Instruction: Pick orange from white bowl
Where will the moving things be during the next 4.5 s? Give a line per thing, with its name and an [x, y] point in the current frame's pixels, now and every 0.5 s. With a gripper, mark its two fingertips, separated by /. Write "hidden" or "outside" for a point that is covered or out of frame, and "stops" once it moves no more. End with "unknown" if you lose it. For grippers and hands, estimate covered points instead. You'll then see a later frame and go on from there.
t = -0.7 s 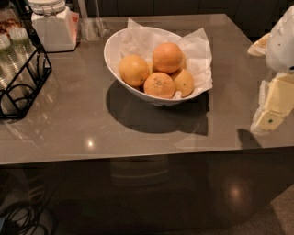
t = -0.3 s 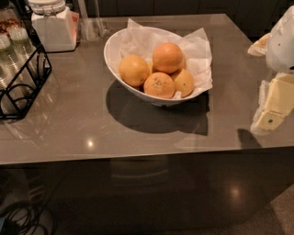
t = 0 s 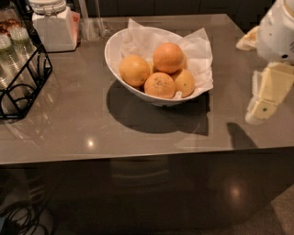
orange: [168, 58] [168, 58] [168, 58] [168, 58] [168, 58] [168, 58] [167, 58] [166, 57] [165, 53] [165, 50]
robot gripper: [237, 46]/[251, 121] [188, 31]/[212, 90] [168, 25]/[195, 78] [162, 23]/[188, 75] [156, 22]/[182, 72] [156, 33]/[181, 79] [158, 41]/[177, 80] [159, 45]/[173, 78] [160, 41]/[170, 73] [161, 37]/[169, 69]

